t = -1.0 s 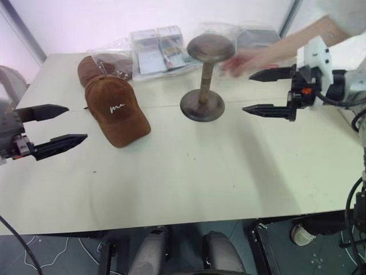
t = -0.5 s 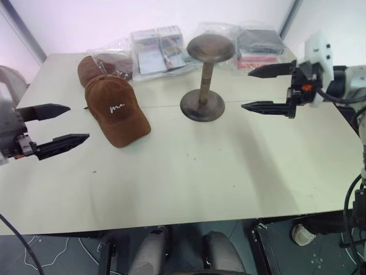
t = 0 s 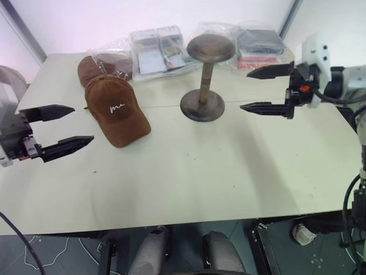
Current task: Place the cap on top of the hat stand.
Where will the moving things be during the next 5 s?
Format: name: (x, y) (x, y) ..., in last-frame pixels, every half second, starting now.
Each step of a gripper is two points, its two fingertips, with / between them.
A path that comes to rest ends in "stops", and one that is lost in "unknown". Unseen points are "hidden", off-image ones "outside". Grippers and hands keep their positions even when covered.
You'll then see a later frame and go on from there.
brown cap with white logo: (117, 111) (117, 111) (117, 111) (118, 110) (120, 109) (121, 109) (120, 109) (122, 106) (122, 86) (157, 7) (213, 20)
left gripper: (75, 109)/(94, 137) (93, 119)/(114, 144) (111, 130)/(131, 153) (117, 133)/(133, 157) (118, 128)/(133, 151) (114, 125)/(127, 145) (114, 127)/(122, 142) (114, 129)/(116, 133) (109, 114)/(112, 118) (140, 40)/(142, 45) (192, 58)/(194, 62)
right gripper: (246, 76)/(240, 107) (244, 77)/(238, 108) (242, 80)/(236, 110) (239, 84)/(234, 114) (240, 85)/(234, 116) (241, 85)/(235, 115) (241, 84)/(234, 115) (240, 84)/(233, 115) (241, 84)/(234, 115) (259, 73)/(248, 104) (269, 81)/(257, 111)

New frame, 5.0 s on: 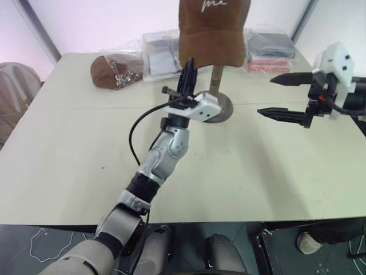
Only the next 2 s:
brown cap with white logo: (213, 20) (225, 47) (220, 74) (219, 74) (216, 74)
left gripper: (192, 58)/(194, 62) (205, 81)/(207, 86) (206, 110)/(211, 117) (202, 117)/(217, 136) (176, 72)/(194, 99)

